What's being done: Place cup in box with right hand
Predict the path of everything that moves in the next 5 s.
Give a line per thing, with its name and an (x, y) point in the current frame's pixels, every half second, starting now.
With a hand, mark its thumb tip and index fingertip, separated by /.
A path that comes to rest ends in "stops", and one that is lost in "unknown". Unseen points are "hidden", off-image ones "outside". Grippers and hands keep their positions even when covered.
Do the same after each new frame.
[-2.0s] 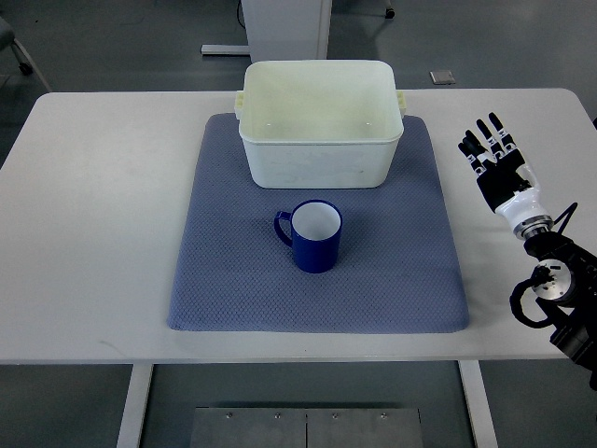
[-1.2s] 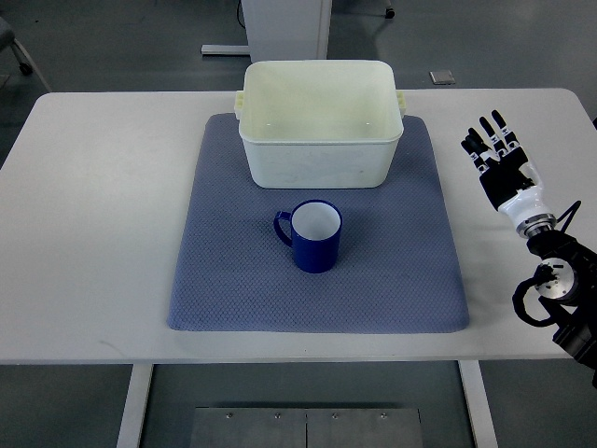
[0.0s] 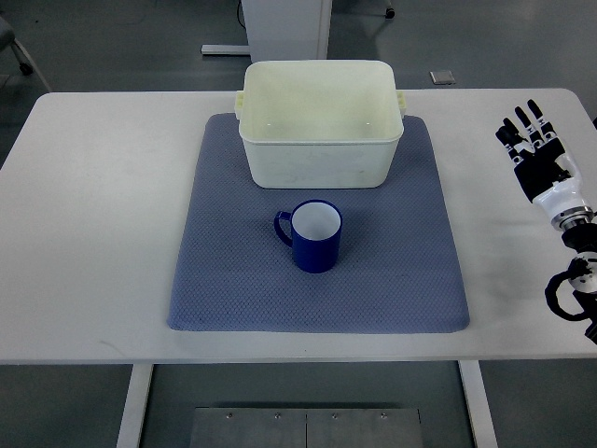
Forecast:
five-fingered robot hand: (501, 129)/(530, 101) (531, 116)/(552, 73) (530, 125)/(543, 67) (487, 165)/(490, 92) (443, 205)/(438, 117) (398, 222)/(402, 140) (380, 228)/(389, 151) (361, 234)/(372, 158) (322, 243)/(343, 169) (302, 252)/(328, 181) (291, 250)/(318, 183)

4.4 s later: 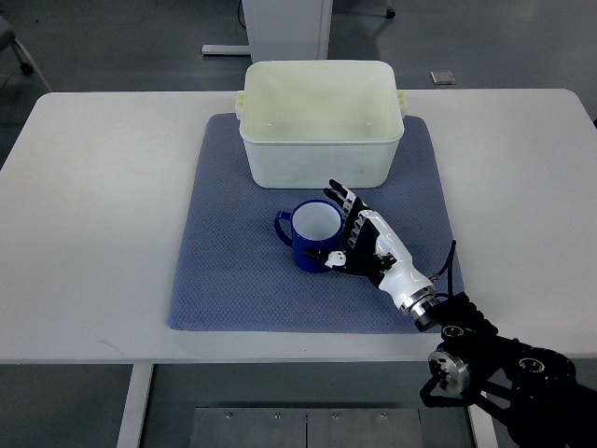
blue mug: (314, 236) (311, 237) (308, 238) (310, 237) (341, 214) (388, 173) (425, 86) (388, 35) (330, 45) (323, 62) (342, 85)
five-fingered robot hand: (305, 252)/(330, 181) (294, 251)/(320, 183) (283, 249)/(311, 184) (288, 242)/(307, 201) (319, 221)/(334, 176) (365, 180)/(374, 132) (398, 91)/(416, 46) (360, 37)/(384, 0) (300, 48)/(326, 3) (295, 65)/(323, 18) (315, 90)/(343, 45)

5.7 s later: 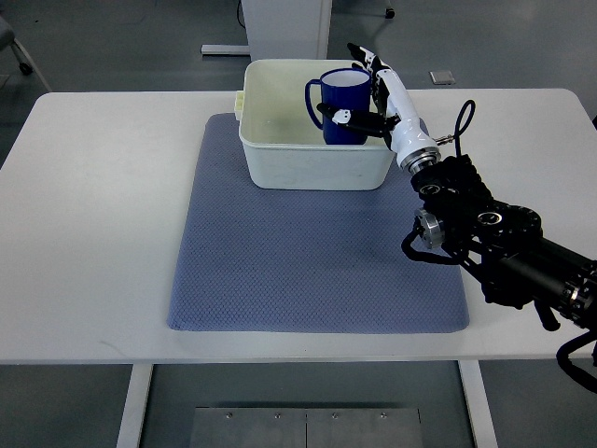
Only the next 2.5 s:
blue mug: (343, 107) (309, 133) (304, 134) stops
five-fingered robot hand: (318, 106)/(349, 44) (308, 105)/(353, 27) (324, 81)/(369, 0) (404, 84)/(453, 18) (455, 108)/(499, 57) (478, 124)/(514, 85)

